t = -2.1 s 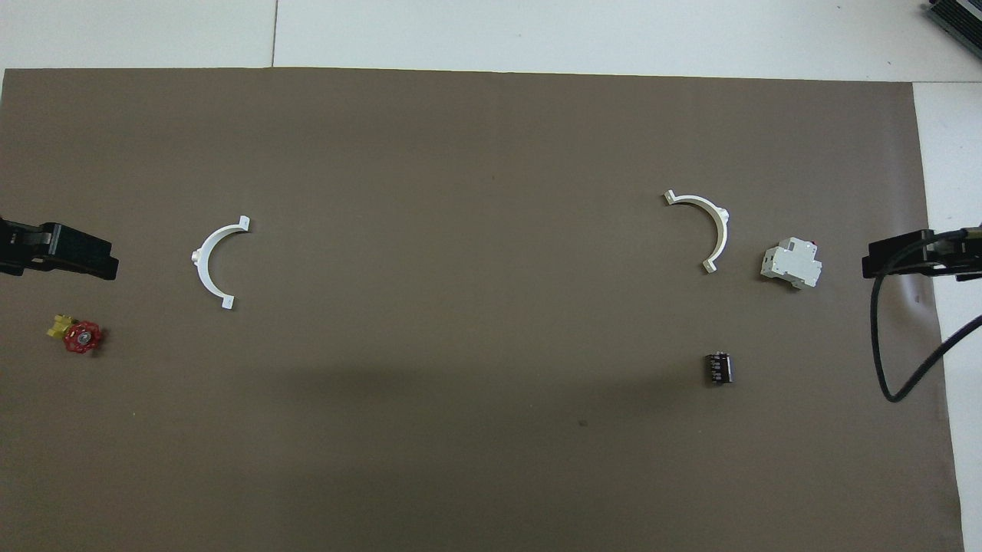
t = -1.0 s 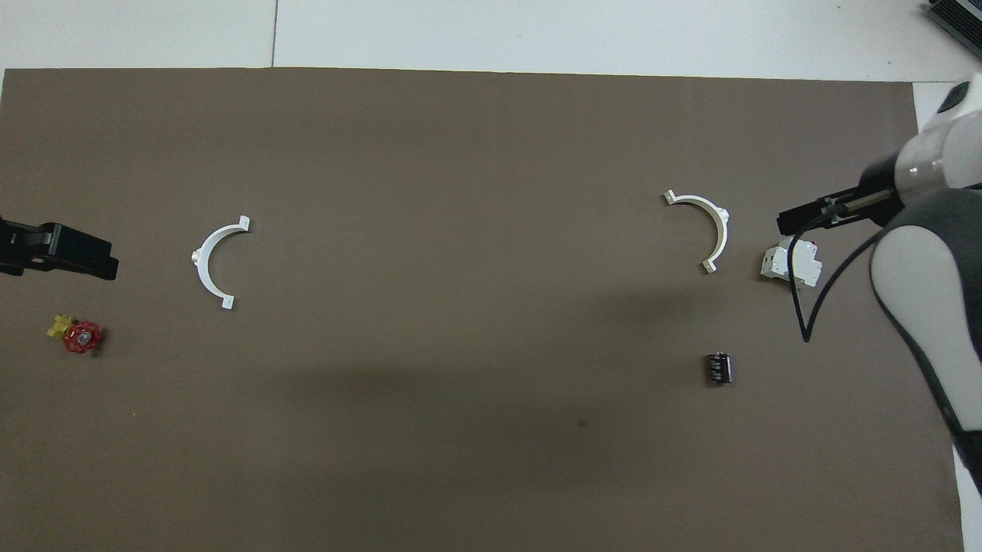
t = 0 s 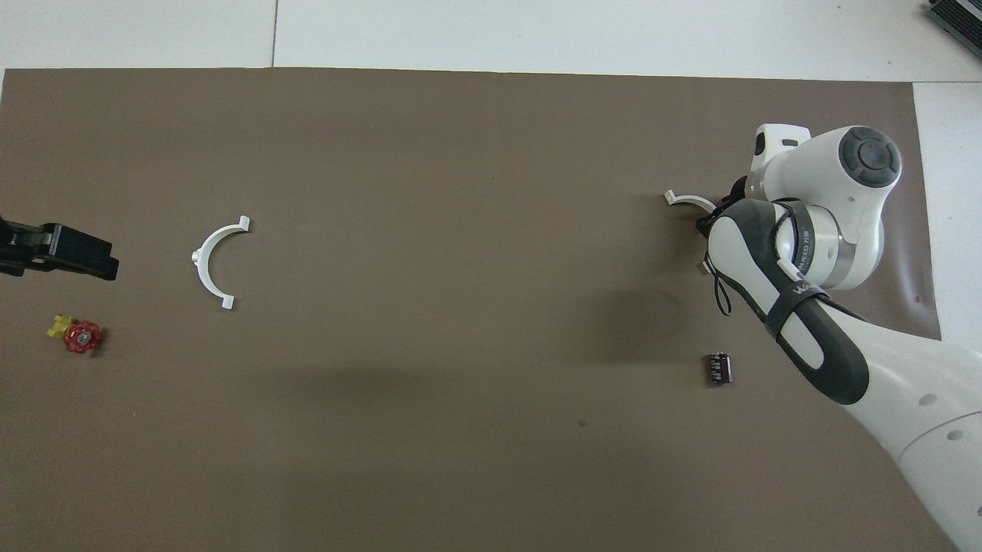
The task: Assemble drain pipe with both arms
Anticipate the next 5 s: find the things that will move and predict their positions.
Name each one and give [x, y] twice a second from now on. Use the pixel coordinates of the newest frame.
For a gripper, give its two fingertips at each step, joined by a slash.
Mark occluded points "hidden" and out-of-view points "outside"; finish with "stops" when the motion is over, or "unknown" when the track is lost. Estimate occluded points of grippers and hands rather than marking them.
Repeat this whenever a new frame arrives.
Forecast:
white half-ring pipe clamp: [700, 230] [698, 233] [658, 240] [558, 262] [501, 296] stops
white half-ring pipe clamp: [221, 262] [221, 262] [221, 262] [221, 262] [221, 262] [221, 262] [221, 262] [221, 262] [221, 262] [235, 261] [283, 256]
robot's left gripper: [105, 268]/[18, 265] [106, 268]/[18, 265] [106, 268]/[18, 265] [107, 267]/[21, 264] [144, 253]/[68, 251] [186, 244]/[125, 243] [200, 247]/[148, 246] [213, 251]/[167, 247] [213, 253]/[177, 250] [218, 256]/[206, 255] [307, 257]/[296, 257]
robot's right gripper: [726, 201]/[702, 223] [717, 211]/[709, 219] [674, 217]/[664, 222] [555, 261]/[544, 263] [524, 290]/[512, 292] [526, 291]/[515, 293] [538, 287]/[503, 294] [630, 242]/[567, 242] [787, 231]/[715, 220] [908, 255]/[826, 245] [947, 270]/[859, 259]

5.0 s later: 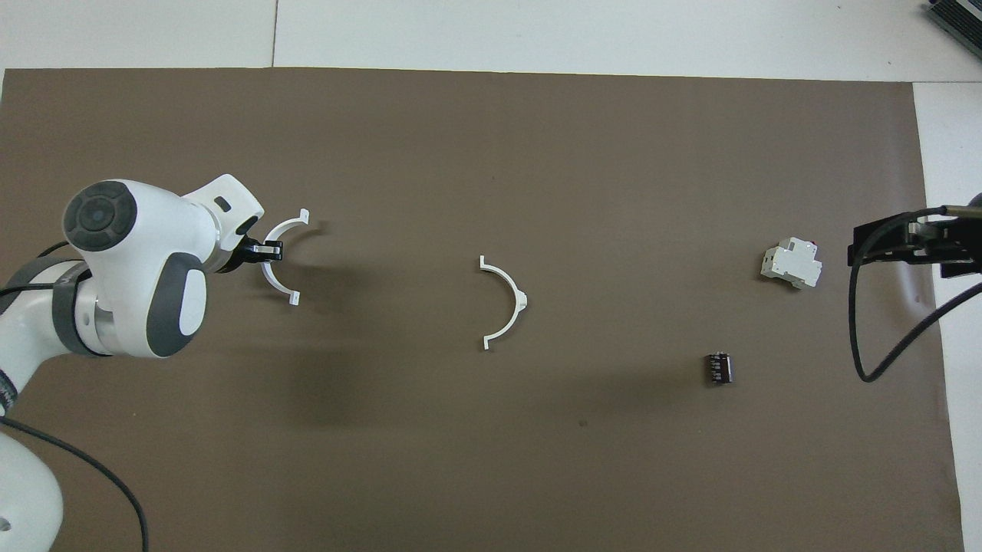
white half-ring pipe clamp: [284, 256] [362, 266] [435, 296] [445, 303] [452, 306] stops
robot's left gripper: [308, 257]/[296, 257] [382, 277]/[370, 278] [423, 297]/[412, 298] [434, 303]/[423, 304] [440, 305]/[428, 306] [442, 302]/[430, 303] [444, 299]/[432, 300] [444, 299]/[432, 300] [444, 298]/[431, 300] [456, 297]/[419, 300] [465, 291]/[425, 294]
robot's right gripper: [947, 270]/[860, 260] [978, 275]/[891, 267] [980, 267]/[891, 260] stops

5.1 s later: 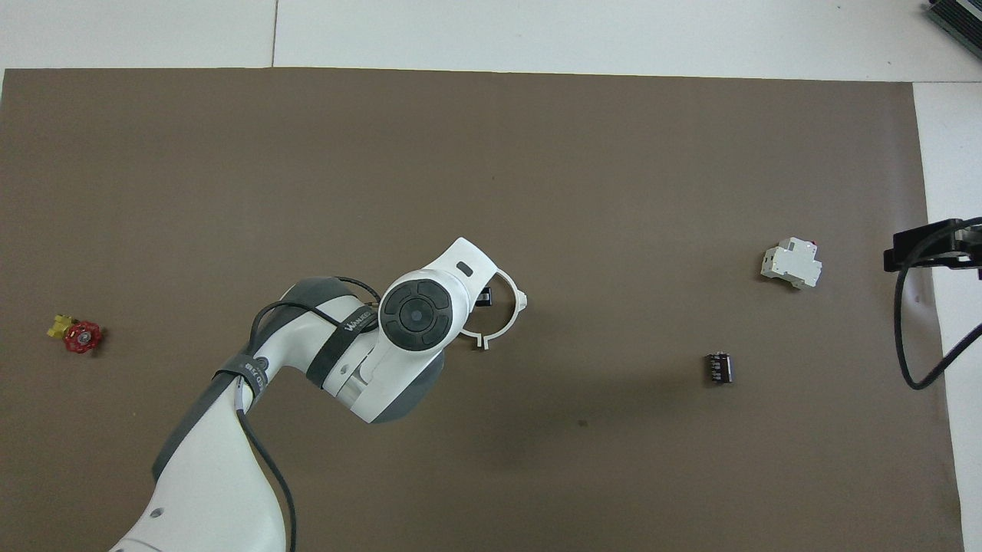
robot's left gripper: [465, 291]/[425, 294] [467, 291]/[427, 294] [469, 292]/[429, 295] [471, 294]/[430, 296] [474, 295]/[434, 298] [476, 296]/[434, 299] [475, 283]/[421, 288] [372, 279]/[310, 278] [259, 277]/[196, 271] [122, 240]/[46, 228] [82, 235]/outside

